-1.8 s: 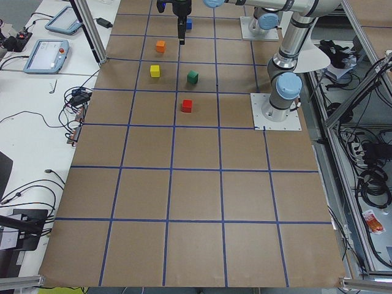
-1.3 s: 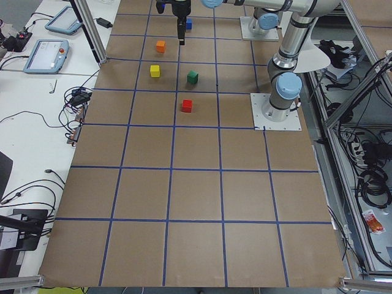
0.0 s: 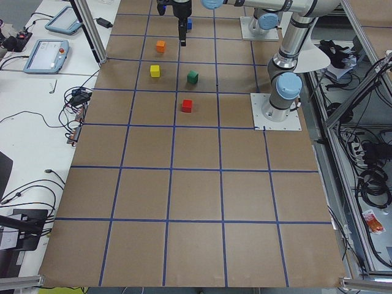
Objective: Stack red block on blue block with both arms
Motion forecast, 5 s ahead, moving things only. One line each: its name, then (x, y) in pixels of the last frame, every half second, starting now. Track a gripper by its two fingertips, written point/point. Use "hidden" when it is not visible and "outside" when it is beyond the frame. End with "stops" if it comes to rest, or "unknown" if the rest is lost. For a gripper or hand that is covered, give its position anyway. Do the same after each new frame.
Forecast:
red block: (187, 106) (187, 106) (187, 106) (187, 106) (187, 106) (183, 94) (183, 80) (188, 68) (194, 55) stops
robot's left gripper: (184, 46)/(185, 34) (182, 62)/(183, 49) (181, 91)/(182, 79) (186, 107)/(187, 95) (188, 112)/(189, 100) (184, 106)/(185, 99) (181, 80)/(181, 73) (188, 57)/(188, 51) (197, 56)/(196, 50) (197, 55)/(196, 48) (188, 52)/(188, 41)

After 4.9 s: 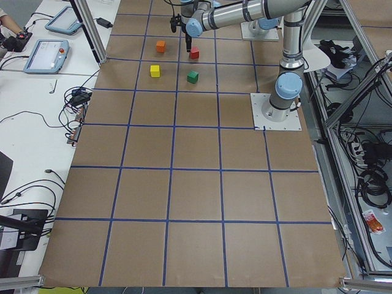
red block: (194, 53) (194, 53) (194, 53) (194, 53) (194, 53) (194, 53) (194, 53) (194, 53) (193, 49) (189, 40) (186, 31)
robot's left gripper: (190, 52)/(189, 42) (184, 52)/(186, 40) (184, 44)/(186, 31) (179, 45)/(181, 32) (182, 47)/(184, 35) stops
robot's right gripper: outside outside (193, 12)/(192, 3) (194, 28)/(193, 20) (197, 38)/(194, 30) (197, 46)/(194, 38) (198, 50)/(195, 42) (198, 53)/(195, 45) (199, 54)/(196, 47) (197, 52)/(195, 48) (191, 34)/(189, 29)

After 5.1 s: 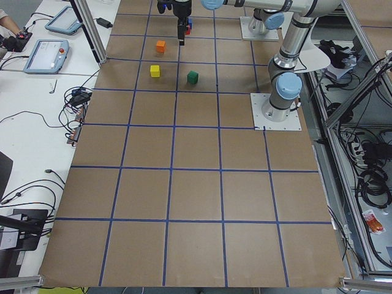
red block: (186, 29) hidden hidden hidden hidden (188, 15) stops
robot's right gripper: (189, 30)/(188, 25) (186, 6)/(186, 1) (190, 3)/outside (191, 10)/(190, 6) (192, 13)/(192, 9) (192, 16)/(192, 12) stops

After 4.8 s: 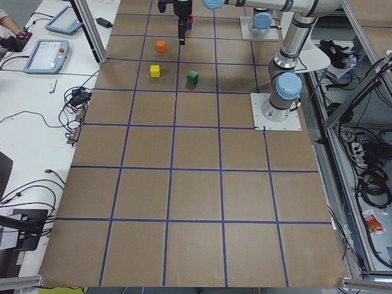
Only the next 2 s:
robot's right gripper: (193, 19)/(193, 14) (193, 18)/(192, 11) (192, 10)/(191, 3) outside outside

